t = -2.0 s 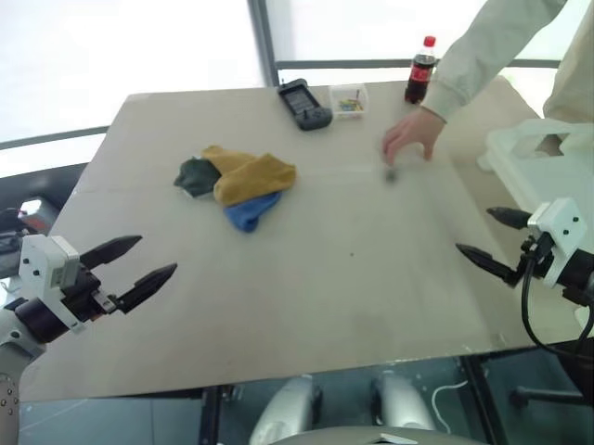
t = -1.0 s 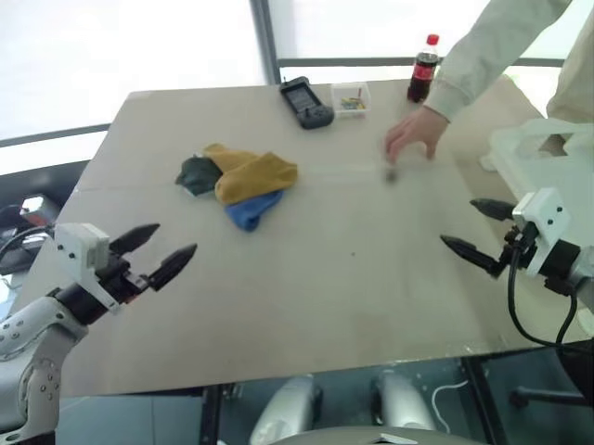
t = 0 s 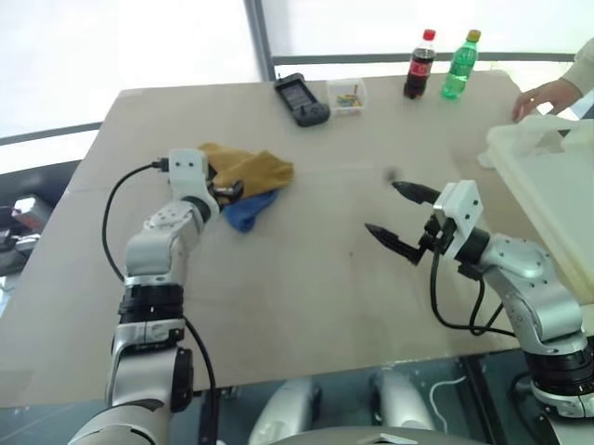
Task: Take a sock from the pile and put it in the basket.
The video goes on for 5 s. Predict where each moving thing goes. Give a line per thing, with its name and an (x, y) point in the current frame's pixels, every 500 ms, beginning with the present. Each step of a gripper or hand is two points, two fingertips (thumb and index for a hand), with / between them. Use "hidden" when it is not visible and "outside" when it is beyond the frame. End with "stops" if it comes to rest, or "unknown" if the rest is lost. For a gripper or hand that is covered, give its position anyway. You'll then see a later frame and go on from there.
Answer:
mustard yellow sock: (255, 179) (255, 179) (278, 214) (301, 248) (263, 205) (288, 208) (323, 244) (358, 272) (351, 267) (355, 273) (353, 273)
blue sock: (252, 205) (252, 205) (263, 224) (273, 244) (241, 202) (248, 197) (251, 200) stops
left gripper: (210, 169)/(241, 183) (214, 182)/(231, 188) (245, 220)/(255, 225) (275, 259)/(278, 261) (236, 215)/(240, 219) (269, 204)/(273, 207) (297, 236)/(301, 241) (324, 257)/(332, 264) (314, 253)/(335, 273) (316, 256)/(328, 272) (316, 264)/(321, 269)
right gripper: (392, 184)/(365, 224) (394, 182)/(366, 221) (393, 183)/(366, 222) (392, 184)/(366, 224) (395, 188)/(368, 226) (397, 191)/(369, 229) (388, 216)/(366, 249) (379, 248)/(364, 274) (370, 262)/(368, 267) (373, 265)/(371, 271) (390, 265)/(388, 272)

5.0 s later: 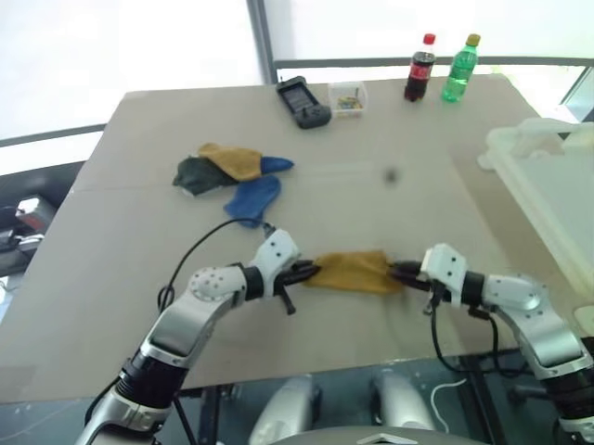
mustard yellow sock: (353, 273) (348, 277) (338, 268) stops
mustard yellow sock: (232, 161) (232, 161) (232, 161) (232, 161) (232, 161) (224, 163) (226, 159) (272, 183) (318, 206) (355, 224) (355, 224)
blue sock: (251, 200) (251, 200) (251, 200) (251, 200) (251, 200) (251, 200) (251, 200) (258, 206) (264, 212) (269, 216) (269, 216)
left gripper: (316, 264)/(321, 269) (307, 272)/(312, 276) (249, 227)/(275, 232) (192, 190)/(234, 191) (228, 163)/(261, 177) (232, 168)/(249, 177) (231, 172)/(238, 176) (282, 189)/(287, 194) (332, 207)/(336, 211) (368, 216)/(383, 222) (310, 258)/(322, 276)
right gripper: (390, 265)/(388, 272) (393, 273)/(391, 278) (380, 230)/(369, 255) (364, 192)/(344, 235) (390, 173)/(362, 215) (398, 170)/(368, 210) (402, 172)/(371, 213) (404, 177)/(373, 217) (405, 181)/(375, 221) (405, 185)/(374, 223) (400, 205)/(373, 244)

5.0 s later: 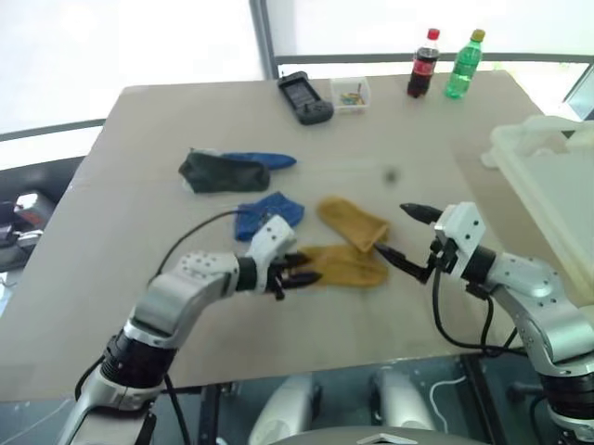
mustard yellow sock: (338, 266) (347, 278) stops
mustard yellow sock: (355, 224) (355, 224) (358, 225) (355, 226) (344, 242) (344, 266) (348, 276) (351, 276) (346, 273) stops
left gripper: (310, 258)/(322, 276) (326, 277)/(335, 298) (335, 193)/(352, 202) (334, 202)/(337, 205) (318, 216)/(323, 220) (307, 256)/(316, 261) (302, 244)/(330, 263) (303, 243)/(330, 268) (292, 240)/(320, 260) (283, 242)/(311, 259) (301, 256)/(323, 265)
right gripper: (400, 205)/(373, 244) (389, 210)/(367, 248) (387, 216)/(362, 235) (378, 231)/(374, 235) (375, 247)/(370, 254) (377, 261)/(367, 279) (388, 248)/(368, 284) (394, 245)/(376, 281) (391, 238)/(374, 269) (363, 275)/(360, 281) (362, 275)/(359, 280)

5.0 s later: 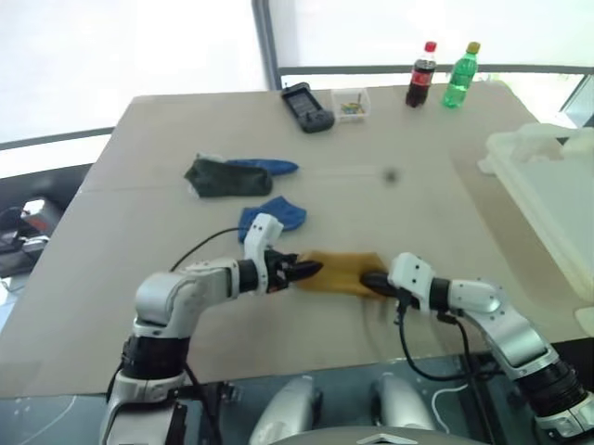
mustard yellow sock: (344, 277) (347, 273) (353, 274) (370, 278) (376, 276) (375, 274) (373, 274) (374, 274) (375, 277) (375, 272) (473, 214)
mustard yellow sock: (344, 273) (347, 268) (355, 270) (370, 275) (376, 274) (375, 273) (373, 273) (374, 273) (375, 275) (375, 270) (473, 213)
left gripper: (301, 256)/(323, 265) (329, 251)/(332, 254) (354, 254)/(357, 257) (383, 248)/(386, 250) (396, 248)/(399, 250) (387, 243)/(391, 247) (331, 234)/(337, 245) (301, 249)/(306, 265) (294, 260)/(298, 276) (290, 257)/(297, 274) (313, 227)/(320, 244)
right gripper: (362, 275)/(359, 280) (363, 275)/(360, 280) (363, 276)/(361, 280) (371, 273)/(367, 280) (400, 258)/(386, 277) (410, 244)/(392, 264) (384, 259)/(379, 265) (389, 244)/(378, 265) (389, 250)/(368, 277) (384, 259)/(368, 273) (472, 208)/(468, 212)

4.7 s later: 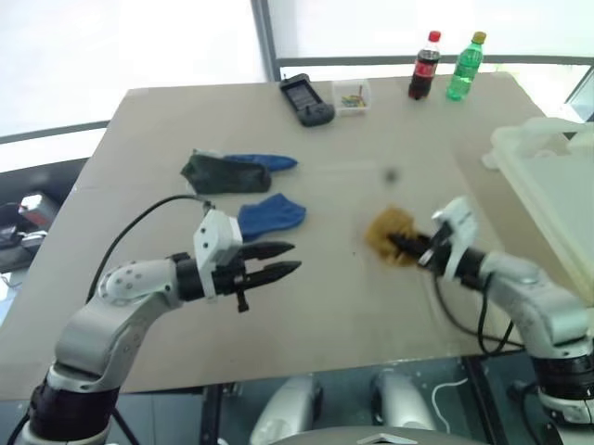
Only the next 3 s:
mustard yellow sock: (393, 237) (526, 199) (574, 189) (575, 193) (575, 195) stops
mustard yellow sock: (393, 235) (526, 198) (574, 188) (575, 192) (575, 194) stops
left gripper: (295, 246)/(302, 262) (325, 215)/(333, 231) (342, 202)/(351, 219) (341, 193)/(359, 230) (341, 185)/(361, 225) (308, 199)/(329, 234) (283, 210)/(305, 242)
right gripper: (392, 234)/(387, 237) (526, 191)/(522, 195) (570, 182)/(565, 186) (579, 189)/(565, 194) (591, 192)/(569, 202) (533, 210)/(503, 232) (487, 224)/(452, 253)
human hand: outside (542, 98)/(530, 95) (530, 93)/(517, 92) stops

